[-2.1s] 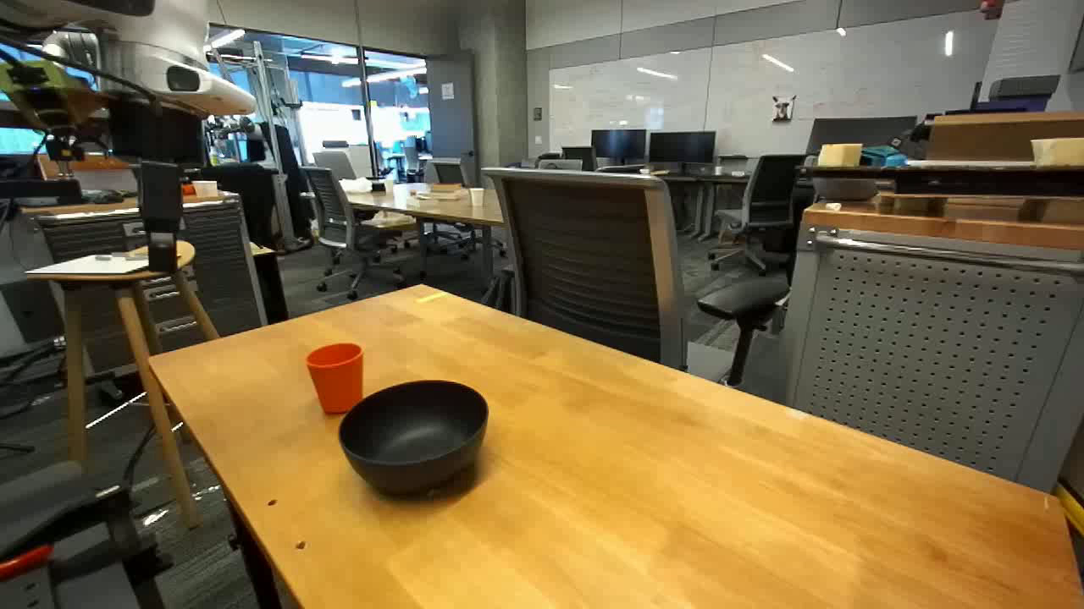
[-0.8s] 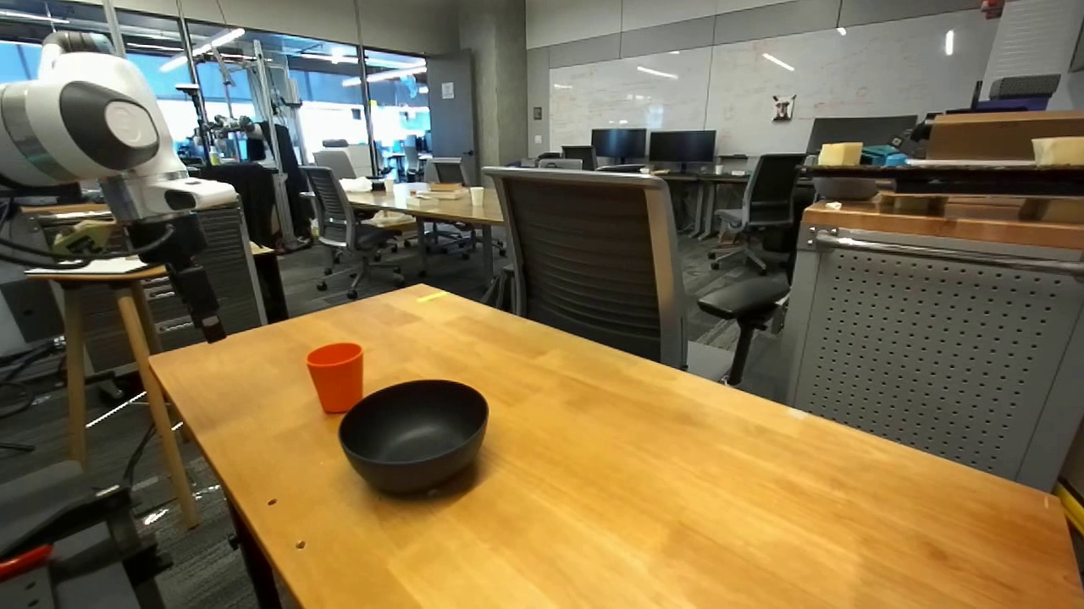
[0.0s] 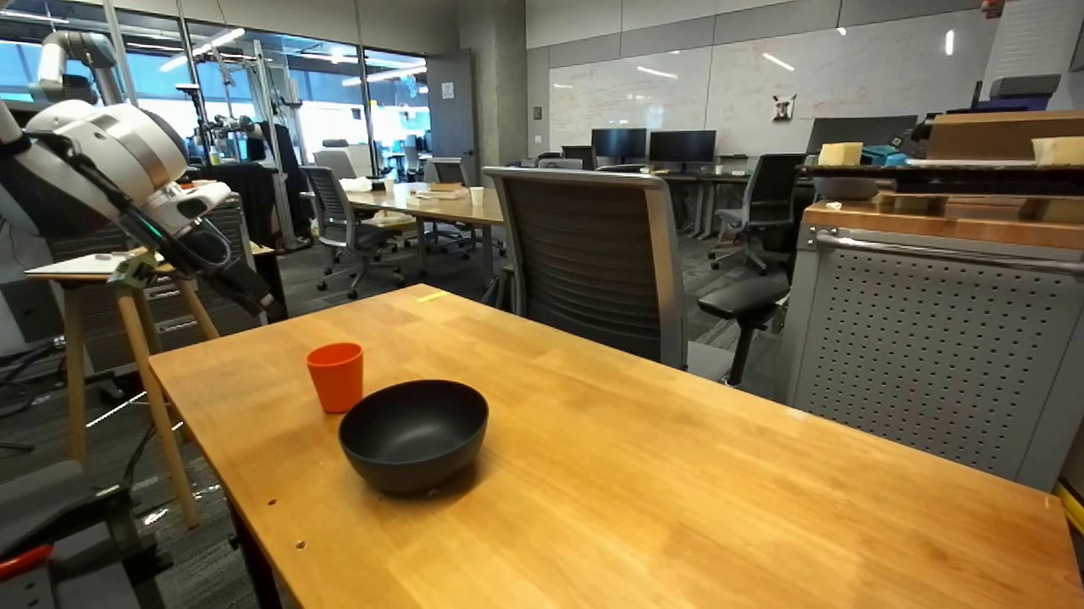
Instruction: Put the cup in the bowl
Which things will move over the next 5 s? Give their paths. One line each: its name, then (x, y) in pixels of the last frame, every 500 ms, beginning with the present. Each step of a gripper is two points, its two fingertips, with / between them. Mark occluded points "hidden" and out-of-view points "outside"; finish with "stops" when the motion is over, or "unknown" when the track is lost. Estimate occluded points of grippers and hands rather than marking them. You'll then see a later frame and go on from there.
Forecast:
gripper: (278, 313)/(258, 313) (287, 335)/(271, 335) (260, 292)/(242, 292) (298, 221)/(283, 227) (334, 179)/(326, 195) (341, 173)/(335, 191) (341, 173)/(335, 192) (328, 224)/(331, 244) (288, 291)/(298, 305) (288, 335)/(295, 336) (339, 342)/(337, 341)

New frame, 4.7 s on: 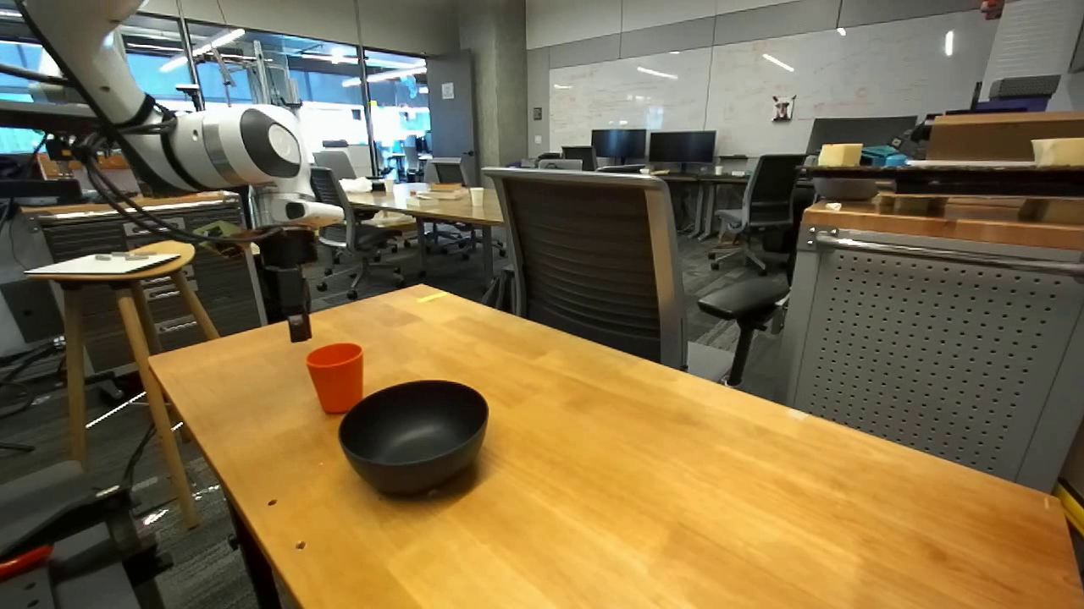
orange cup: (337, 377) (339, 377) (342, 378) (360, 365) (386, 341) (413, 317) (410, 348) (413, 387) (425, 415) (429, 426) (429, 426)
gripper: (302, 341)/(306, 339) (355, 346)/(351, 346) (353, 368)/(353, 367) (383, 326)/(383, 326) (459, 263)/(460, 265) (452, 286)/(454, 288) (410, 339)/(412, 340) (424, 369)/(425, 369) (436, 391)/(439, 391) (427, 335)/(441, 334) (419, 226)/(421, 228)

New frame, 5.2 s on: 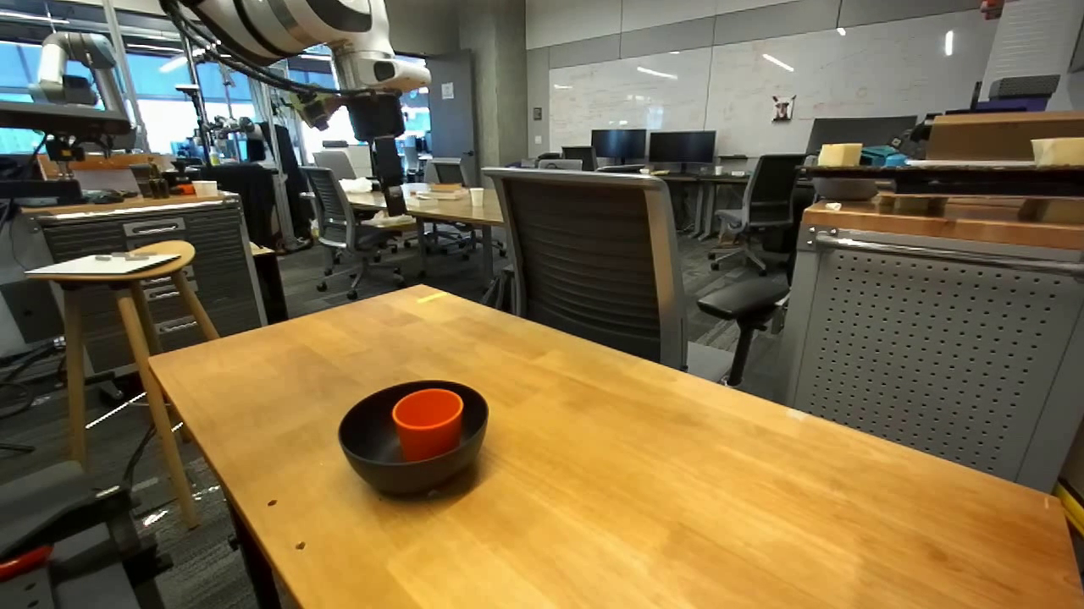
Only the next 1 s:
gripper: (403, 214)/(399, 217) (420, 145)/(405, 164) (427, 120)/(410, 144)

